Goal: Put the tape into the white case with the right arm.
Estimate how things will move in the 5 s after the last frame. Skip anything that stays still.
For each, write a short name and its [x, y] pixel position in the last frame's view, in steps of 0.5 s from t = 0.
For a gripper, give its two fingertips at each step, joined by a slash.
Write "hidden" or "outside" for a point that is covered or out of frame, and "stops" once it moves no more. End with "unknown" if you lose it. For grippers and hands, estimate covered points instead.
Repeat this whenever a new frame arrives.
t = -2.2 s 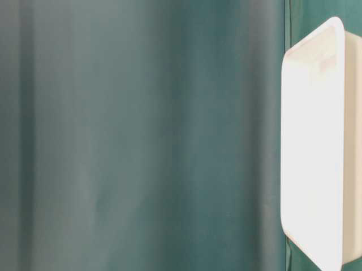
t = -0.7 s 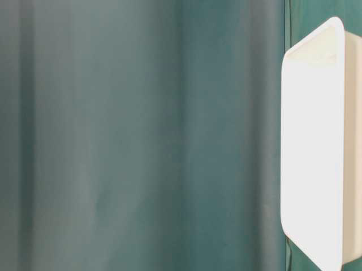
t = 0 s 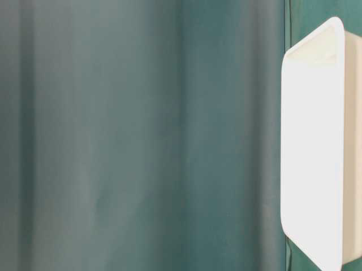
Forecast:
robot's right gripper: outside outside outside outside outside/[350, 135] outside outside outside outside outside outside

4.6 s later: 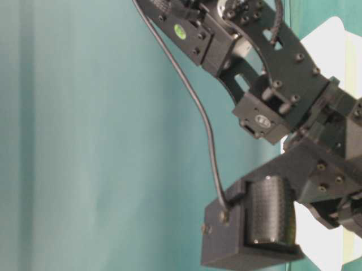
blue tape roll: hidden hidden [360, 260] [330, 237] [269, 204] [295, 197] [319, 191] [319, 192] stops
robot's right gripper: outside outside outside [347, 239]/[341, 238] [278, 209]/[274, 207] [263, 193]/[260, 191] [272, 198]/[257, 187] [295, 178]/[273, 167] [275, 66]/[256, 67] [282, 6]/[262, 15] outside

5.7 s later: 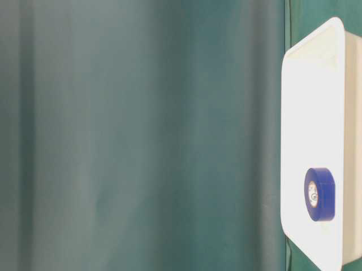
robot's right gripper: outside outside outside outside outside outside outside outside outside [334, 126]/[329, 127] [254, 138]/[251, 137]

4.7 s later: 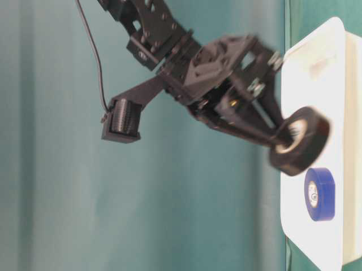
black tape roll: [299, 141] [294, 139] [288, 137] [284, 133] [289, 118] [293, 103] [294, 85] [294, 80] stops
robot's right gripper: [285, 143]/[282, 142] [243, 134]/[241, 132] [262, 133]/[260, 131] [269, 136]/[254, 127] [278, 118]/[264, 111] [277, 44]/[262, 43] outside outside outside outside outside

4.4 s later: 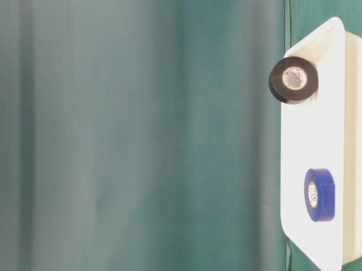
red tape roll: hidden hidden hidden hidden hidden hidden hidden [354, 103] [335, 112] [304, 117] [274, 123]
robot's right gripper: outside outside outside/[361, 15] outside outside outside outside outside [346, 104]/[340, 106] [280, 122]/[278, 121] [279, 129]/[277, 127]

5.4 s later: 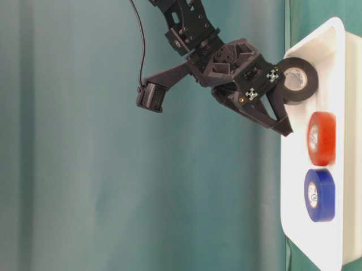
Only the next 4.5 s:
robot's right gripper: [284, 134]/[272, 123] [295, 105]/[282, 96] [286, 7]/[273, 9] outside outside outside outside outside outside outside

